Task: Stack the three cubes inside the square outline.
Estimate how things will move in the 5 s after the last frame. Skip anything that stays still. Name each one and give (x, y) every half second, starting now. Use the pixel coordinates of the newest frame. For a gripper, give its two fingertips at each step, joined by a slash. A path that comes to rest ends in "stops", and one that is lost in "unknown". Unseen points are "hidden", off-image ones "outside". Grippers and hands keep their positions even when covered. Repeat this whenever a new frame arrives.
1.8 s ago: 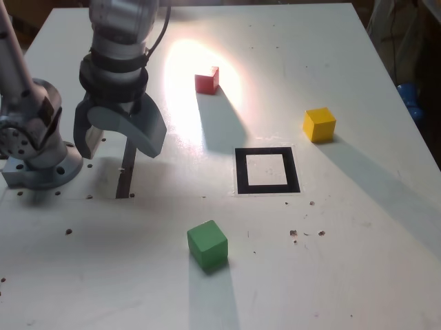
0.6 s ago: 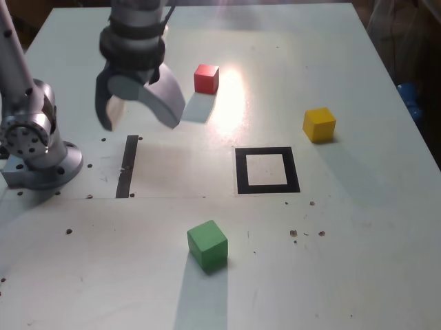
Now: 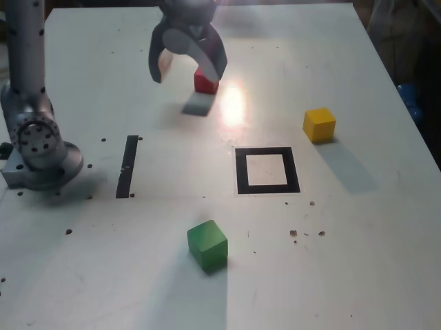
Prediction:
red cube: (207, 79) (207, 79) (207, 79) (204, 80) (204, 78) (210, 81) (225, 99) (241, 125) (258, 151) (266, 161) (270, 163)
gripper: (214, 96)/(164, 77) (226, 85)/(182, 67) (221, 92)/(189, 78) (205, 87)/(191, 81) (208, 89)/(194, 83) (218, 88)/(202, 82) (237, 109)/(219, 104) (261, 148)/(242, 143) (267, 164)/(248, 159) (306, 176)/(250, 157) (302, 152)/(245, 134)

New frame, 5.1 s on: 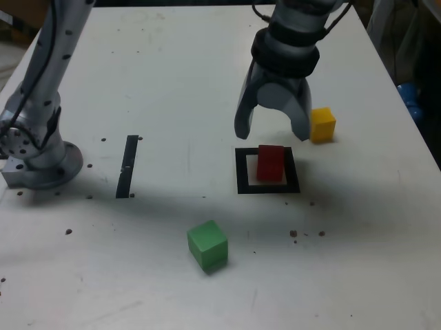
yellow cube: (319, 125) (319, 125) (319, 125) (314, 124) (307, 122) (299, 109) (269, 113) (265, 130) (272, 142) (273, 144) (274, 146)
gripper: (305, 147)/(248, 130) (336, 125)/(278, 111) (339, 136)/(291, 126) (313, 136)/(297, 133) (310, 136)/(295, 133) (303, 125)/(287, 120) (273, 130)/(255, 125) (268, 148)/(250, 142) (288, 163)/(258, 153) (314, 167)/(254, 147) (302, 148)/(239, 127)

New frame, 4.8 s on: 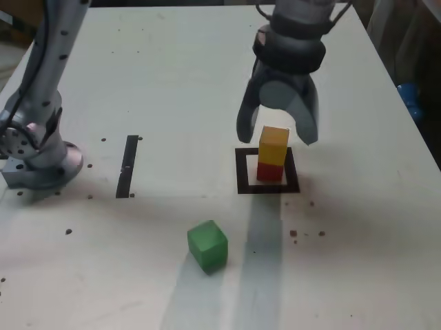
green cube: (207, 245) (207, 245) (207, 245) (207, 245) (207, 245) (206, 230) (204, 214) (240, 137) (271, 112) (276, 114) (275, 120)
gripper: (313, 153)/(251, 134) (267, 170)/(208, 136) (256, 218)/(206, 172) (235, 252)/(191, 206) (218, 266)/(189, 231) (207, 248)/(193, 232) (209, 238)/(195, 222) (248, 145)/(229, 135) (284, 116)/(264, 110) (286, 123)/(267, 117) (324, 137)/(260, 117)

